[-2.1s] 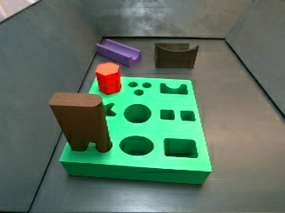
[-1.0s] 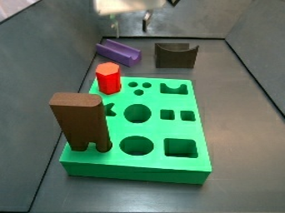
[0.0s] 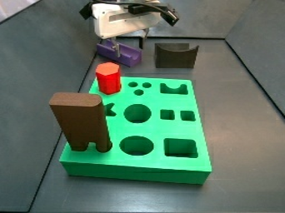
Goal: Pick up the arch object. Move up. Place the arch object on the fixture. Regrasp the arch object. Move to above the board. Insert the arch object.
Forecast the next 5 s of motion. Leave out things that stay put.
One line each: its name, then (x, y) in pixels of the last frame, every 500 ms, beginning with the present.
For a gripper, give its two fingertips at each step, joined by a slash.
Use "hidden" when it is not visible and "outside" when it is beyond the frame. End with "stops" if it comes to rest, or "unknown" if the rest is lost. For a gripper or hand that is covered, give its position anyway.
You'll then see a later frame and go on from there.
purple arch block: (119, 52) (119, 52) (121, 53) (120, 48) (120, 44) (120, 36) (119, 22) (120, 5) (131, 0) hidden hidden
gripper: (141, 49)/(120, 56) (140, 55)/(121, 62) (135, 59)/(126, 62) (135, 58)/(126, 61) (135, 55)/(126, 59) (134, 43)/(125, 46) (135, 28)/(125, 31) (134, 7)/(123, 10) outside outside outside

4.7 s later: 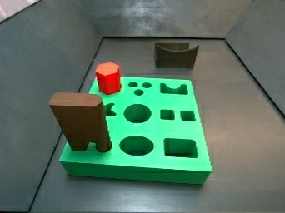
purple arch block: hidden (173, 2) (177, 6) (179, 11) (179, 16) (178, 29) (178, 42) stops
gripper: outside outside (191, 9)/(176, 10) (191, 9)/(176, 9) (191, 9)/(176, 8) (188, 29)/(174, 28) (186, 45)/(173, 45) (198, 34)/(167, 33) (204, 7)/(170, 7) outside outside

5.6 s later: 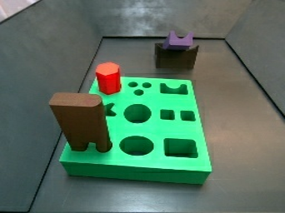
purple arch block: (178, 42) (178, 42) (178, 42) (178, 42) (178, 42) (178, 42) (179, 40) (180, 37) (185, 25) (191, 7) (179, 2)
gripper: outside outside outside outside outside (200, 14)/(169, 14) (195, 37)/(167, 37) (188, 42)/(176, 42) (197, 24)/(183, 23) outside outside

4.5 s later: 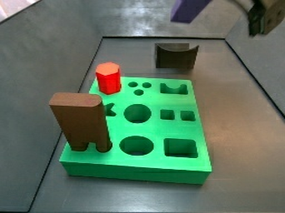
purple arch block: (191, 7) (179, 2) (164, 3) (149, 5) (144, 6) (157, 13) (175, 26) (186, 39) (186, 49) (184, 54) (183, 57)
gripper: outside outside outside outside outside outside outside (201, 27)/(179, 26) (200, 32)/(179, 32) (196, 41)/(176, 40) (196, 42)/(176, 41)

